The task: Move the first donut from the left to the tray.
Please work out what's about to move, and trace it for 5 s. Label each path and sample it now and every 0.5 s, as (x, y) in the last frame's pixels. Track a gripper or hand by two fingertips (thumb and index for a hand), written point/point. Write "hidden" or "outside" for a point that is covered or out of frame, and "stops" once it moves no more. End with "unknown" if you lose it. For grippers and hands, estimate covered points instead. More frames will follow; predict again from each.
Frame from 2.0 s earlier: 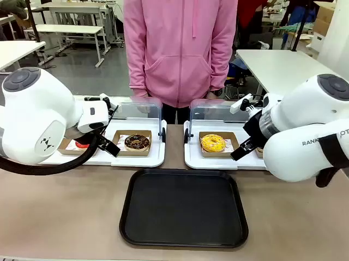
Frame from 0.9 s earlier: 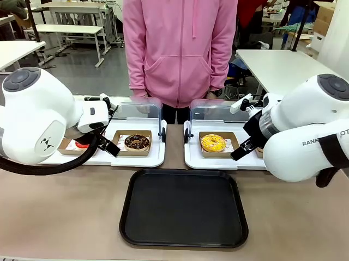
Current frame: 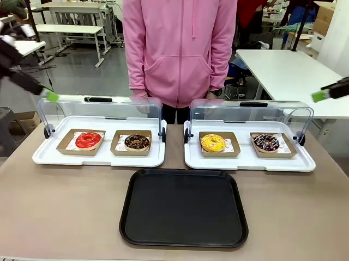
robot's left gripper: (57, 101)/(53, 95) (20, 102)/(28, 93) stops
robot's right gripper: (322, 92)/(312, 97) (329, 93)/(329, 104) (324, 92)/(326, 103) (325, 95)/(327, 105) stops

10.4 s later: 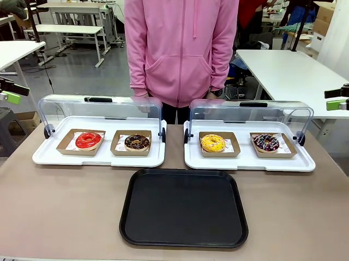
hand on the left: (149, 109)/(146, 113) (131, 103)/(127, 109) (91, 90)/(88, 101) (77, 86)/(74, 98) stops
hand on the right: (205, 110)/(207, 115) (204, 110)/(206, 115) (201, 110)/(203, 115) (195, 109)/(197, 114) (190, 109)/(193, 114) (194, 109)/(195, 114) (202, 110)/(204, 115) stops
robot's left gripper: (19, 102)/(28, 93) (19, 102)/(28, 93) (19, 102)/(28, 93) (19, 102)/(28, 93) (19, 102)/(28, 93) (19, 102)/(28, 93) (37, 113)/(45, 100) (51, 136)/(61, 118) (57, 149)/(65, 131) (59, 151)/(66, 131) (59, 152)/(66, 133)

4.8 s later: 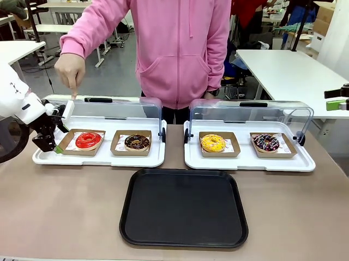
red donut in paper box: (82, 142) (82, 142) (82, 142) (83, 142) (85, 141) (84, 138) (84, 137) (87, 130) (96, 127) (107, 130) (117, 133)
hand on the left: (77, 86)/(74, 98) (77, 86)/(74, 98) (78, 86)/(74, 98) (78, 86)/(74, 98) (78, 86)/(74, 98) (99, 86)/(95, 93) (131, 100)/(128, 104) (147, 109)/(143, 112) (147, 109)/(144, 112) stops
robot's left gripper: (59, 151)/(66, 132) (59, 152)/(66, 133) (61, 155)/(69, 136) (65, 154)/(69, 142) (66, 153)/(70, 145) (66, 150)/(66, 150) (66, 150)/(67, 150) (70, 142)/(70, 141) (77, 141)/(78, 141) (97, 149)/(98, 148) (102, 149)/(102, 148)

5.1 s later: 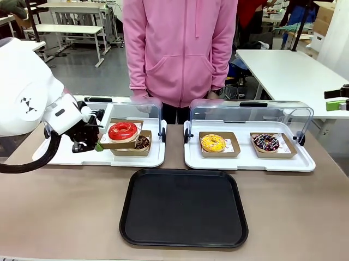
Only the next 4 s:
red donut in paper box: (119, 134) (149, 158) (178, 183) (194, 198) (190, 198) (187, 198) stops
robot's left gripper: (101, 149)/(101, 148) (138, 164)/(139, 164) (171, 210)/(171, 210) (175, 218)/(175, 217) (170, 217)/(170, 216) (169, 225)/(171, 212) (168, 221)/(171, 204) (162, 223)/(166, 190) (161, 225)/(165, 190)

